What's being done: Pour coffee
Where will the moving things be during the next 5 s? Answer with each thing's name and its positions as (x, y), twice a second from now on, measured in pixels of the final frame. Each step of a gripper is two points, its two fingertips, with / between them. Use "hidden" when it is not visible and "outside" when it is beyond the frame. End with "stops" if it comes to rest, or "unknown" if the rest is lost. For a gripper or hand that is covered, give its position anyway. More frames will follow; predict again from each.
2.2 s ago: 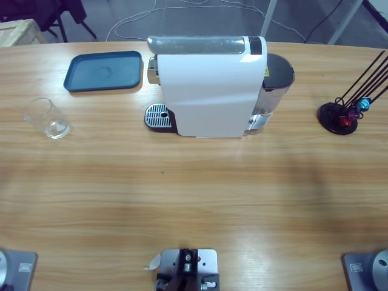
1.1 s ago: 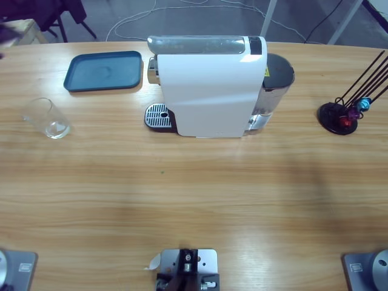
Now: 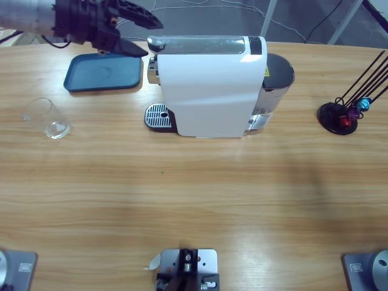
chrome coffee machine lever: (196, 45) (201, 35) (212, 11) (242, 11) stops
left gripper: (149, 53)/(164, 27) (160, 47)/(163, 36) outside outside (89, 98)/(48, 63) (90, 116)/(51, 85) (91, 116)/(51, 86) (92, 116)/(52, 87) (93, 118)/(53, 89) (94, 121)/(54, 92) (95, 123)/(55, 95)
right gripper: outside outside outside outside (364, 112)/(385, 102) (354, 106)/(379, 104) (354, 107)/(374, 103) (354, 108)/(369, 103) outside outside outside

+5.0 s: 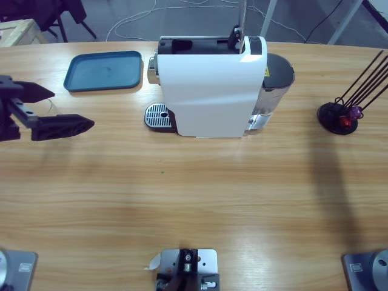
chrome coffee machine lever: (242, 11) (242, 11) (242, 11) (242, 11) (242, 11) (242, 11) (242, 11) (242, 11) (241, 11) (240, 10) (213, 11)
blue coffee capsule: hidden (276, 77) (230, 58) (153, 27) (177, 38) (176, 37) hidden hidden hidden hidden hidden
left gripper: (95, 123)/(55, 95) (66, 131)/(28, 101) (44, 135)/(11, 104) (27, 135)/(0, 104) (29, 139)/(0, 108) (32, 144)/(0, 112) (33, 146)/(0, 114) (33, 147)/(0, 115) (23, 148)/(0, 117) (12, 149)/(0, 118) (5, 153)/(0, 121)
right gripper: outside (266, 92)/(277, 68) (225, 73)/(234, 50) (157, 40)/(161, 21) (179, 47)/(182, 33) (177, 46)/(180, 31) (175, 45)/(181, 28) (172, 45)/(181, 24) outside outside (244, 5)/(238, 0)

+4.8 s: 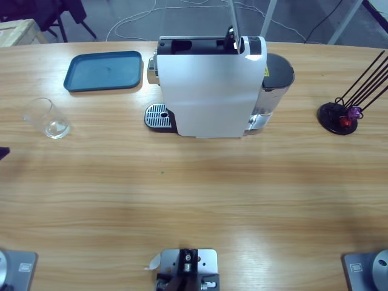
chrome coffee machine lever: (233, 10) (200, 24) (196, 45) stops
clear glass cup: (47, 118) (47, 118) (47, 118) (47, 118) (47, 118) (47, 118) (47, 118) (45, 119) (67, 112) (110, 105) (141, 101)
left gripper: (10, 149)/(0, 118) (3, 156)/(0, 124) (3, 157)/(0, 126) outside outside (42, 113)/(5, 99) (57, 113)/(17, 104) (62, 114)/(25, 108) (85, 114)/(56, 100) (125, 114)/(106, 90) (154, 110)/(140, 85)
right gripper: outside (207, 21)/(205, 14) (157, 51)/(162, 35) (221, 95)/(238, 66) (308, 158)/(342, 119) (303, 169)/(339, 130) (292, 162)/(331, 126) (288, 162)/(326, 127) (305, 163)/(343, 127) (336, 172)/(371, 132) (344, 174)/(378, 132)

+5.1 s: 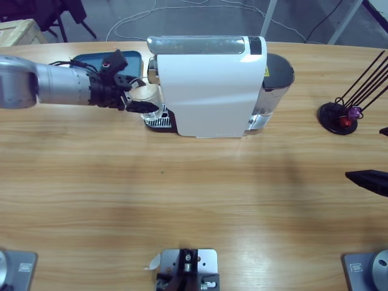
left gripper: (159, 109)/(146, 84) (164, 113)/(152, 87) (145, 113)/(128, 84) (109, 131)/(85, 105) (75, 156)/(46, 133) (68, 161)/(37, 138) (67, 161)/(36, 137) (67, 161)/(36, 137) (67, 161)/(36, 137) (68, 162)/(37, 138) (69, 164)/(39, 139)
right gripper: (345, 174)/(379, 132) (340, 171)/(375, 129) (335, 169)/(370, 128) (330, 127)/(371, 95) (290, 43)/(311, 31) (259, 24)/(263, 20) outside outside outside outside outside

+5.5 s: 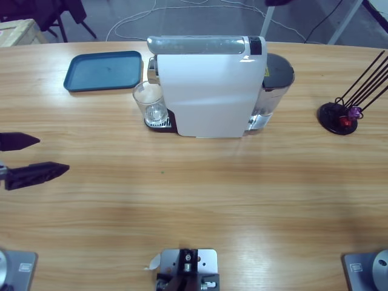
left gripper: (70, 167)/(41, 141) (60, 168)/(33, 139) (50, 170)/(25, 138) (42, 171)/(19, 136) (44, 170)/(21, 136) (46, 170)/(22, 135) (43, 169)/(18, 136) (38, 169)/(12, 138) (39, 169)/(14, 136) (41, 161)/(16, 130) (85, 138)/(61, 109)
right gripper: (266, 4)/(269, 0) (291, 62)/(305, 47) (317, 119)/(341, 94) (336, 165)/(369, 131) (333, 165)/(365, 129) (330, 165)/(362, 127) (329, 165)/(360, 126) (329, 165)/(360, 126) (329, 165)/(361, 126) (329, 165)/(361, 126) (325, 166)/(357, 127)

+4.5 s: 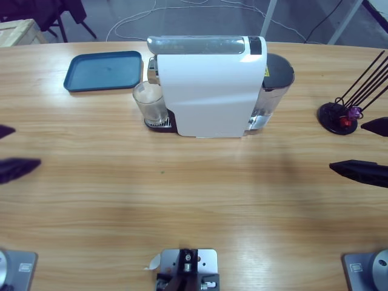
clear glass cup: (151, 103) (151, 103) (151, 103) (151, 103) (150, 102) (150, 100) (135, 89) (116, 75) (97, 61) (92, 62) (90, 64)
left gripper: (41, 161)/(16, 130) (85, 138)/(61, 109) (128, 115)/(106, 87) (163, 97)/(143, 71) (164, 98)/(145, 72) (165, 99)/(147, 74) (148, 83)/(129, 65) (127, 64)/(105, 52) (105, 45)/(81, 40) (103, 45)/(77, 41) (101, 48)/(75, 43)
right gripper: (329, 165)/(361, 126) (325, 166)/(357, 127) (322, 166)/(354, 127) (319, 166)/(351, 128) (318, 166)/(350, 128) (317, 167)/(349, 128) stops

